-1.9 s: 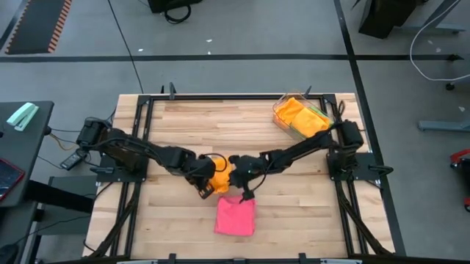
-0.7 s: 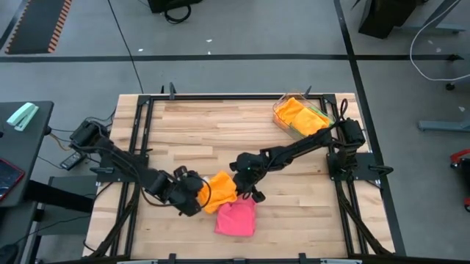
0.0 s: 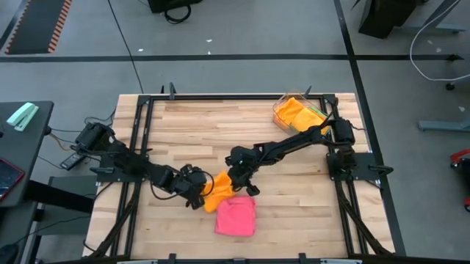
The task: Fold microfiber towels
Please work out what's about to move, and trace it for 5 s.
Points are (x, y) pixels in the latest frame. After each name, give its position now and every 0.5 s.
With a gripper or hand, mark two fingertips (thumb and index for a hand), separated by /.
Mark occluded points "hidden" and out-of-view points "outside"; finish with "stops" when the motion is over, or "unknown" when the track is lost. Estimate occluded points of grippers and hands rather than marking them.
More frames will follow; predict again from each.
robot's left gripper: (204, 187)/(205, 188) (205, 190)/(205, 191) (206, 190)/(206, 191) (205, 190)/(206, 193) (209, 182)/(210, 184) (214, 183)/(215, 184) (215, 182)/(215, 183) (215, 184)/(215, 185) (202, 192)/(202, 194) (213, 182)/(213, 183) (215, 184)/(215, 185)
robot's right gripper: (231, 190)/(231, 190) (226, 186)/(225, 186) (221, 179)/(221, 179) (222, 178)/(221, 175) (223, 179)/(221, 173) (222, 177)/(222, 172) (227, 176)/(225, 171) (222, 185)/(220, 180) (223, 183)/(221, 179) (222, 182)/(221, 177) (217, 173)/(216, 168)

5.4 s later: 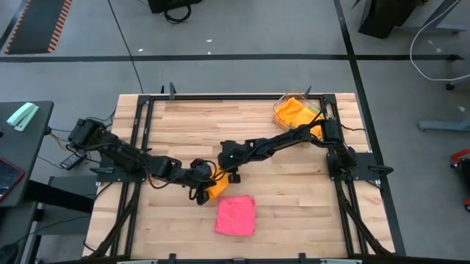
orange microfiber towel: (216, 182) (216, 180) (217, 180) (217, 180) (218, 180) (218, 180) (218, 178) (222, 174) (229, 169) (236, 164) (259, 146)
robot's left gripper: (216, 184)/(216, 184) (207, 189)/(207, 190) (207, 185)/(207, 186) (206, 185)/(206, 186) (206, 188)/(207, 189) (207, 192)/(208, 193) (205, 187)/(205, 188) (206, 185)/(206, 186) (206, 188)/(207, 188) stops
robot's right gripper: (221, 167)/(221, 163) (224, 181)/(222, 175) (231, 186)/(221, 174) (229, 182)/(220, 171) (228, 169)/(228, 155) (226, 175)/(230, 164) (222, 172)/(226, 162) (219, 173)/(223, 165) (223, 169)/(224, 169) (236, 160)/(236, 160) (267, 135)/(267, 135)

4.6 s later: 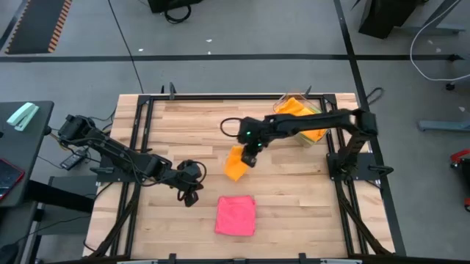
orange microfiber towel: (237, 163) (262, 142) (275, 123) (284, 111) (287, 110) (289, 109) stops
robot's left gripper: (203, 187)/(203, 188) (203, 188)/(204, 189) (203, 188)/(203, 188) (203, 188)/(203, 188) (202, 188)/(203, 188) (202, 187)/(203, 188) (204, 188)/(204, 189) (204, 188)/(205, 189) (205, 198)/(206, 199) (199, 212)/(199, 213) (198, 214)/(198, 215)
robot's right gripper: (241, 156)/(242, 156) (271, 128)/(271, 127) (289, 106)/(289, 106) (288, 102)/(289, 101) (290, 104)/(290, 103) (294, 107)/(296, 104) (294, 96)/(301, 88) (272, 134)/(274, 126) (252, 196)/(252, 186) (237, 214)/(238, 202) (232, 212)/(233, 197)

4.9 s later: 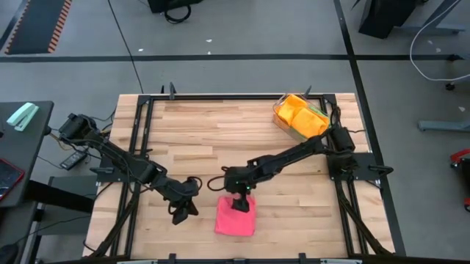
pink microfiber towel: (236, 216) (237, 220) (241, 219) (258, 190) (274, 160) (295, 135) (310, 121) stops
robot's left gripper: (198, 214)/(198, 215) (198, 214)/(198, 215) (198, 214)/(198, 215) (198, 214)/(198, 215) (198, 214)/(198, 215) (198, 214)/(198, 215) (198, 215)/(198, 215) (198, 215)/(198, 215) (197, 215)/(197, 215) (200, 213)/(200, 214) (209, 176)/(209, 176)
robot's right gripper: (231, 208)/(231, 193) (234, 216)/(233, 202) (239, 219)/(239, 217) (253, 198)/(253, 197) (268, 165)/(268, 164) (300, 128)/(300, 127) (313, 113)/(314, 113) (316, 125)/(318, 122) (315, 111)/(320, 105) (294, 102)/(299, 96) (295, 103)/(297, 98)

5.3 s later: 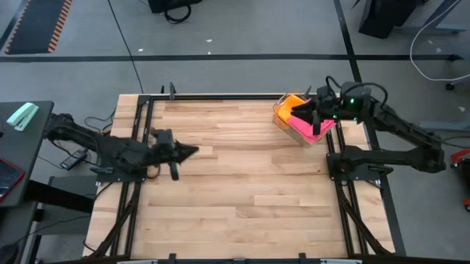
robot's left gripper: (201, 151)/(201, 151) (177, 141)/(177, 141) (173, 146)/(173, 146) (173, 138)/(173, 138) (179, 137)/(179, 137) (178, 132)/(179, 133) (176, 128)/(177, 130) (175, 126)/(175, 127) (173, 124)/(174, 125) (179, 135)/(180, 135) (179, 134)/(180, 136)
robot's right gripper: (291, 112)/(292, 108) (279, 133)/(279, 131) (280, 134)/(280, 133) (280, 126)/(281, 124) (285, 130)/(286, 128) (285, 130)/(285, 128) (281, 144)/(282, 143) (286, 142)/(286, 140) (294, 145)/(293, 143) stops

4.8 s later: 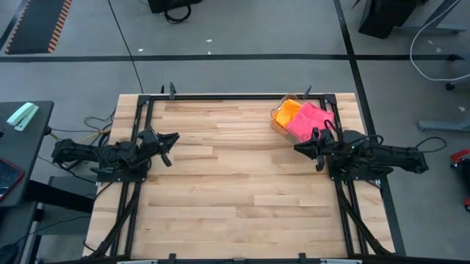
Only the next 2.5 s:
human hand: outside outside (26, 258)/(25, 243) (20, 255)/(18, 242) (14, 257)/(13, 244) (17, 257)/(15, 246)

